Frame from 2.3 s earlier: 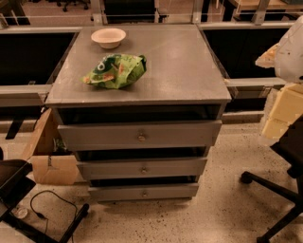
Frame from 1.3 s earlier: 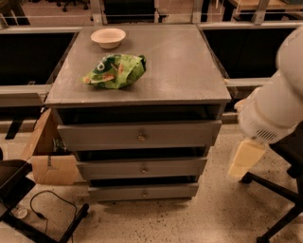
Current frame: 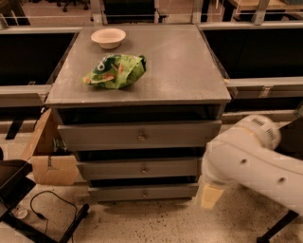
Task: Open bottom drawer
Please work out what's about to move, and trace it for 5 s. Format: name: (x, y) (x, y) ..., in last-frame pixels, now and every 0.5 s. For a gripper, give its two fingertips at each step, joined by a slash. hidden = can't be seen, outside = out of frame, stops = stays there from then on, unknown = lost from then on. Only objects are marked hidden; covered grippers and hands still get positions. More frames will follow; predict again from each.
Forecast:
white gripper with yellow fingers: (206, 207)/(208, 150) (192, 218)/(195, 165) (178, 228)/(182, 180) (174, 226)/(178, 182) (176, 226)/(179, 182) (172, 229)/(175, 189) (167, 228)/(170, 191) (165, 222)/(168, 187) (162, 216)/(165, 183) (165, 205)/(166, 186) (167, 196)/(167, 191)

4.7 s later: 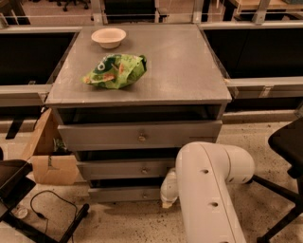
gray drawer with round knob: (143, 190) (144, 193) (144, 195) (144, 196) (144, 196) (144, 197) (144, 197) (144, 199) (144, 199) stops
white gripper with yellow fingers: (165, 202)/(166, 187) (167, 196)/(167, 192) (168, 198)/(168, 194) (168, 199)/(168, 195) (168, 200)/(169, 196) (169, 202)/(169, 197) (169, 203)/(169, 199) (169, 205)/(170, 200) (170, 206)/(170, 202) (170, 207)/(171, 203) (171, 209)/(171, 205)

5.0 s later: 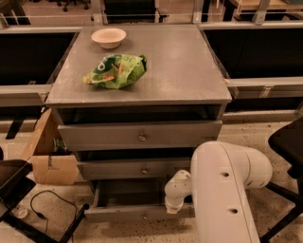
gray drawer with round knob: (144, 201) (144, 202) (144, 202) (144, 202) (144, 202) (144, 202) (144, 202) (144, 203) (144, 204) (144, 206) (144, 207)
white gripper with yellow fingers: (171, 209)/(171, 205) (171, 210)/(172, 206) (171, 211)/(172, 206) (171, 211)/(172, 206) (171, 211)/(172, 206) (171, 222)/(172, 200) (171, 233)/(172, 194) (172, 226)/(173, 203) (173, 220)/(173, 213) (173, 222)/(173, 217) (174, 225)/(174, 220)

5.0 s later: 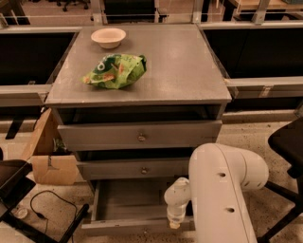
white gripper with yellow fingers: (174, 225)/(174, 220) (174, 226)/(174, 221) (175, 228)/(175, 223) (175, 230)/(175, 225) (176, 233)/(176, 227) stops

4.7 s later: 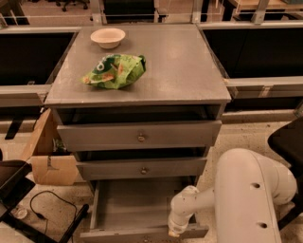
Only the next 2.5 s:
white gripper with yellow fingers: (173, 233)/(174, 228) (173, 233)/(174, 228) (172, 237)/(174, 224) (172, 241)/(175, 216) (176, 241)/(180, 212) (183, 241)/(186, 209)

